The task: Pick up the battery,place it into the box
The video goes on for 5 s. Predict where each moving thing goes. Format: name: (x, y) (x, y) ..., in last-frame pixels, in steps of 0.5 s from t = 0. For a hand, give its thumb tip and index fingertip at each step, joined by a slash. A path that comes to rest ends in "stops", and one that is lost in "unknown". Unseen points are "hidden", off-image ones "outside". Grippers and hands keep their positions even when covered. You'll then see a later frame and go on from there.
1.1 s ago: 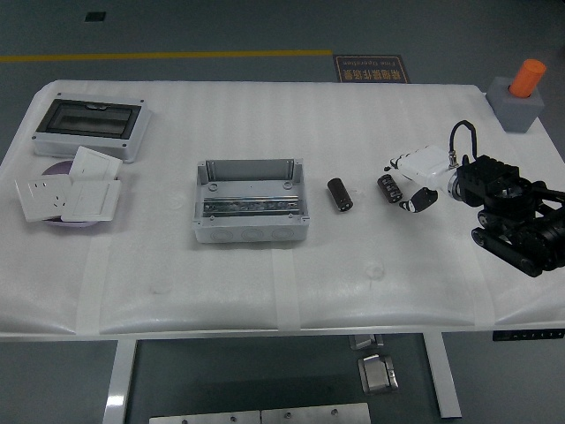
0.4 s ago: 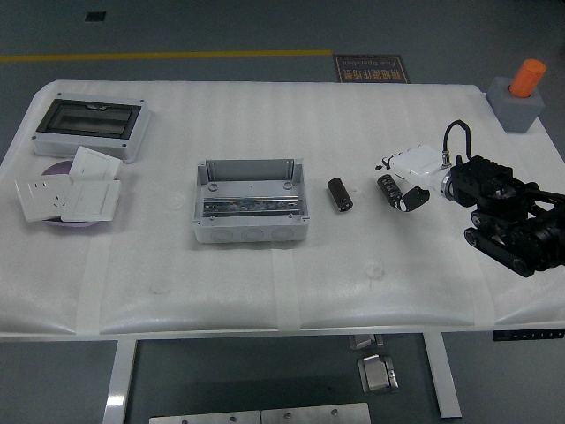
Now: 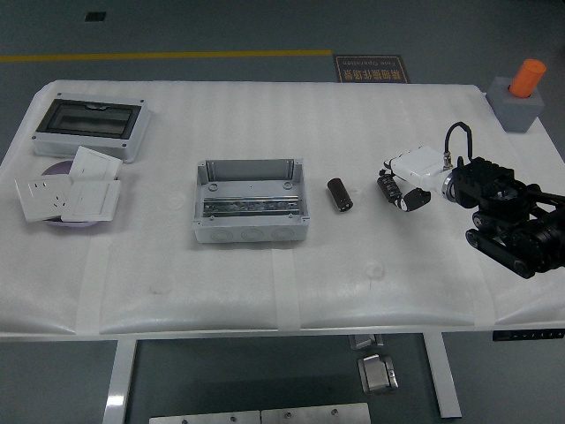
black cylindrical battery with label: (389, 188) (383, 187) (339, 141) (262, 181) (260, 215) (249, 223) stops
white and black robot hand: (395, 203)/(380, 173) (389, 202)/(374, 172) (341, 158)/(333, 122) (267, 195)/(255, 153) (275, 207)/(266, 155) (315, 206)/(307, 142) (334, 215)/(322, 156) (333, 206)/(322, 148) (335, 210)/(323, 155) (335, 215)/(324, 163) (339, 210)/(329, 164)

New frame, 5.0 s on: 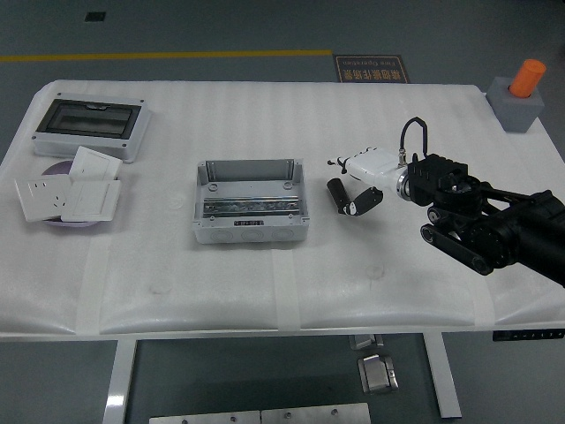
dark cylindrical battery: (339, 194) (340, 198) (340, 194) (332, 169) (273, 159) (277, 187) (281, 213) stops
white and black robot hand: (339, 210)/(328, 163) (341, 214)/(335, 179) (341, 210)/(335, 176) (331, 188)/(328, 150) (270, 181)/(270, 136) (271, 194)/(274, 145) (298, 174)/(315, 113) (394, 111)/(421, 67) (502, 57)/(521, 38) (514, 60)/(531, 44) (529, 55)/(549, 38)

